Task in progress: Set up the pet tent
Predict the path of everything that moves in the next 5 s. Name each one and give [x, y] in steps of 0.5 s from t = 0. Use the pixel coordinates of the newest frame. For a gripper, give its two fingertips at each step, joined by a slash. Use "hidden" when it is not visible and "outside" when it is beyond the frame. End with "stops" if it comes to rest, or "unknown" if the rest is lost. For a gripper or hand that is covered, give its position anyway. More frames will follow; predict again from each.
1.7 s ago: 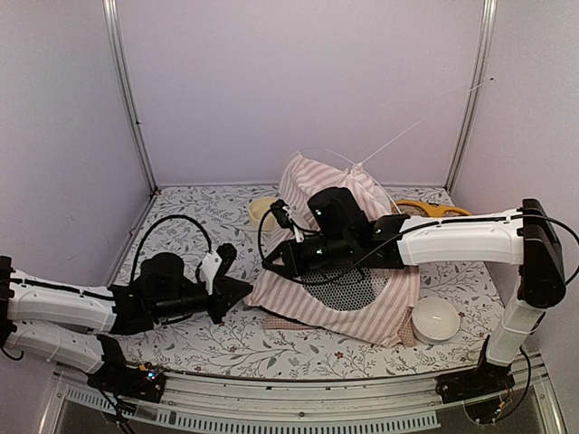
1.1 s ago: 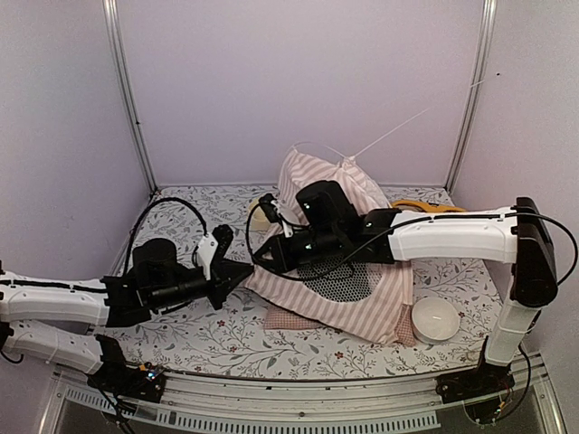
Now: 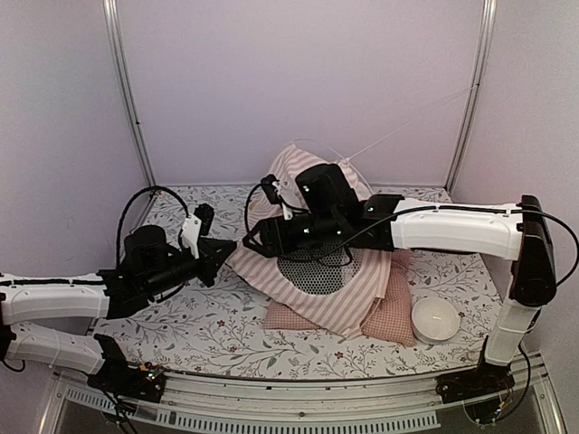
pink striped pet tent: [317, 244] [317, 244] [317, 243] [316, 243] [316, 243] [314, 244] [306, 246] [302, 246] [302, 247] [307, 246] [312, 244]
thin white tent pole: [346, 160] [346, 160] [346, 160] [346, 160] [346, 160] [345, 159] [345, 146] [342, 145] [341, 145] [343, 152] [345, 161]
robot's left gripper: [234, 244]/[234, 244] [234, 244]/[234, 244] [234, 244]/[235, 244] [233, 244]/[234, 244] [233, 245]/[233, 245] [231, 249]/[232, 249] [229, 242]/[235, 247] [230, 210]/[238, 216] [257, 179]/[267, 187] [265, 183]/[275, 191] [267, 180]/[277, 189]
robot's right gripper: [245, 243]/[264, 238] [295, 182]/[316, 183] [379, 131]/[398, 146] [390, 131]/[398, 143] [393, 127]/[393, 127] [387, 127]/[387, 127] [366, 125]/[366, 125] [354, 136]/[354, 136] [349, 138]/[350, 139] [362, 130]/[368, 140] [395, 125]/[402, 138]

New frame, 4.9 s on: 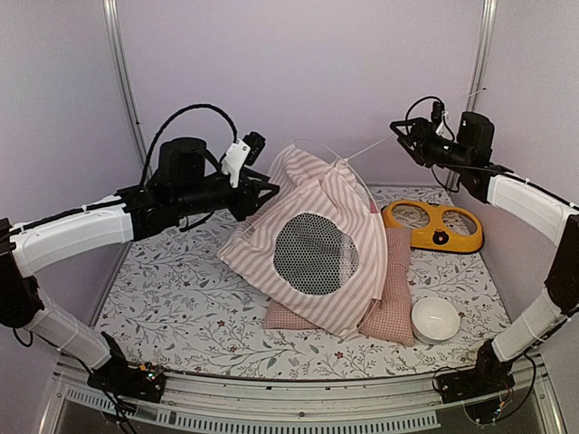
pink striped pet tent: [312, 244] [312, 244] [313, 244] [313, 243] [307, 247] [297, 254] [290, 260] [288, 262] [288, 263] [289, 262] [285, 259]
thin white tent pole: [345, 161] [345, 161] [345, 161] [346, 161] [343, 157] [340, 150] [335, 144] [331, 141] [328, 142] [323, 147] [315, 154]
robot's left gripper: [267, 180]/[277, 189] [268, 182]/[277, 190] [271, 175]/[280, 184] [274, 180]/[283, 188] [286, 185]/[295, 188] [282, 181]/[292, 183] [273, 184]/[283, 191] [272, 184]/[280, 192] [273, 185]/[280, 191] [279, 184]/[284, 189] [282, 180]/[288, 186]
robot's right gripper: [391, 126]/[398, 139] [412, 122]/[419, 136] [408, 118]/[413, 128] [405, 118]/[409, 126] [405, 119]/[405, 120] [388, 96]/[388, 97] [373, 97]/[374, 97] [366, 95]/[366, 95] [358, 95]/[358, 95] [349, 106]/[349, 106] [336, 113]/[336, 113]

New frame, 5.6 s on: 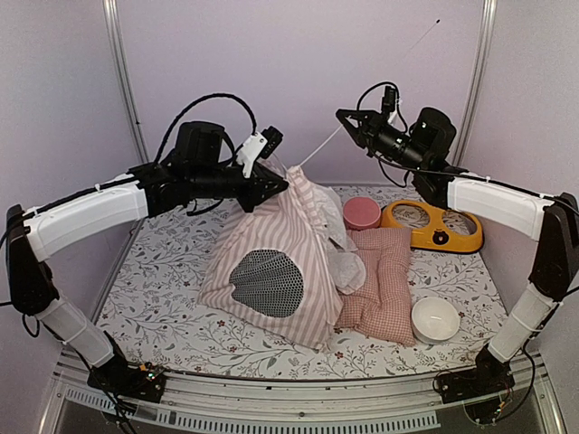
pink striped pet tent: [282, 259] [281, 257] [280, 255] [280, 256] [280, 255] [285, 245] [294, 229] [297, 229] [298, 229] [275, 208] [275, 214]
thin white tent pole: [310, 156] [313, 151] [309, 148] [312, 146] [311, 147] [305, 146] [294, 143] [300, 135] [302, 134] [287, 115] [295, 118]
robot's left gripper: [282, 181]/[284, 184] [282, 181]/[282, 182] [279, 177]/[279, 177] [279, 179]/[280, 179] [279, 178]/[279, 179] [276, 176]/[277, 177] [258, 168]/[258, 168] [247, 162]/[247, 162] [243, 160]/[243, 160] [216, 140]/[217, 140] [223, 144]/[223, 145]
robot's right gripper: [333, 117]/[333, 117] [329, 121]/[329, 122] [315, 168]/[325, 171] [292, 168]/[304, 162] [291, 175]/[303, 168] [299, 170]/[299, 169] [349, 138]/[349, 138] [367, 146]/[367, 146] [368, 154]/[368, 154] [396, 138]/[403, 140] [371, 119]/[389, 103]

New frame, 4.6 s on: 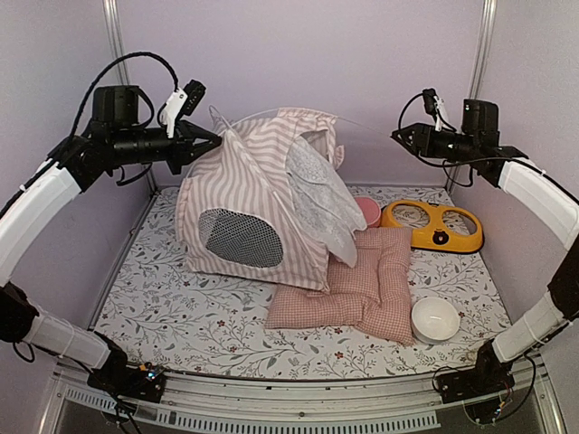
pink striped pet tent: [269, 203] [278, 218] [285, 229] [284, 225] [283, 229] [275, 221] [257, 183] [241, 160] [214, 145] stops
thin white tent pole: [283, 109] [300, 121] [310, 125] [309, 124] [312, 126] [311, 122] [291, 109] [273, 115] [253, 98] stops
robot's left gripper: [218, 140]/[219, 140] [224, 146]/[224, 146] [225, 147]/[225, 148] [226, 149]/[226, 149] [226, 150]/[226, 150] [220, 113]/[231, 125] [162, 79]/[188, 86] [229, 190]/[244, 200] [243, 224]/[257, 233] [239, 215]/[255, 223] [242, 212]/[257, 220]
robot's right gripper: [391, 135]/[401, 136] [369, 121]/[386, 102] [364, 120]/[366, 96] [361, 148]/[359, 131] [358, 149]/[358, 142] [349, 154]/[349, 153] [320, 146]/[321, 146] [274, 148]/[275, 148] [258, 132]/[258, 132] [252, 132]/[253, 132] [252, 132]/[252, 132]

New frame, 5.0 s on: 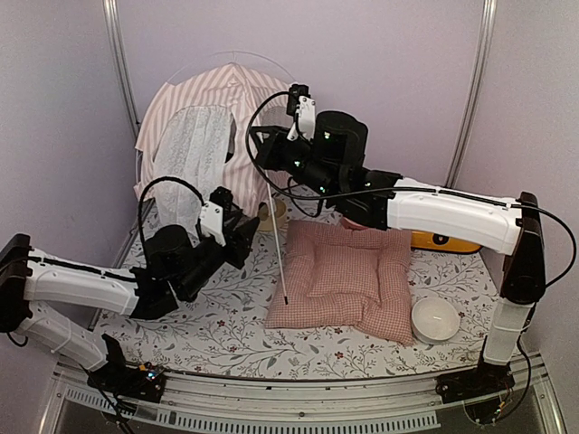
pink striped pet tent: [218, 143] [219, 151] [226, 177] [231, 200] [232, 200] [231, 199] [230, 196] [229, 194] [227, 194] [223, 191] [224, 187]
thin white tent pole: [251, 97] [251, 106] [248, 142] [243, 178] [242, 179] [241, 178] [237, 177] [232, 175] [229, 175] [220, 167] [227, 148]
robot's left gripper: [242, 212]/[258, 219] [249, 212]/[251, 213] [256, 239]/[256, 239] [259, 252]/[259, 252] [258, 253]/[258, 253] [258, 252]/[258, 252] [254, 245]/[254, 245] [252, 243]/[252, 243] [250, 246]/[250, 246] [245, 252]/[245, 252] [248, 264]/[248, 264]
robot's right gripper: [252, 132]/[252, 132] [252, 132]/[252, 132] [252, 168]/[255, 169] [251, 198]/[261, 198] [264, 197]/[297, 196] [298, 248]/[319, 244] [304, 340]/[313, 330] [297, 345]/[304, 337] [290, 336]/[292, 334] [277, 300]/[277, 300] [253, 265]/[253, 265]

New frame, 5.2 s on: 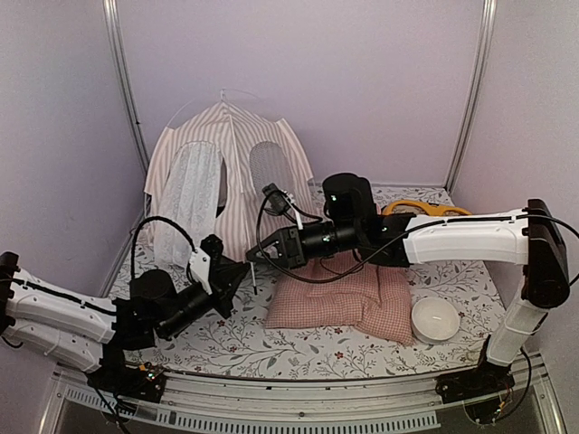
thin white tent pole: [233, 140] [237, 131] [241, 125] [246, 123] stops
robot's left gripper: [249, 267]/[249, 267] [248, 276]/[248, 276] [246, 277]/[247, 277] [245, 278]/[245, 278] [244, 278]/[244, 278] [244, 279]/[244, 279] [245, 280]/[245, 280] [244, 278]/[244, 278] stops
robot's right gripper: [249, 254]/[249, 254] [243, 237]/[243, 237] [241, 228]/[241, 228] [240, 221]/[240, 221] [242, 219]/[242, 219] [244, 218]/[244, 218] [245, 217]/[245, 217] [245, 215]/[245, 215] stops

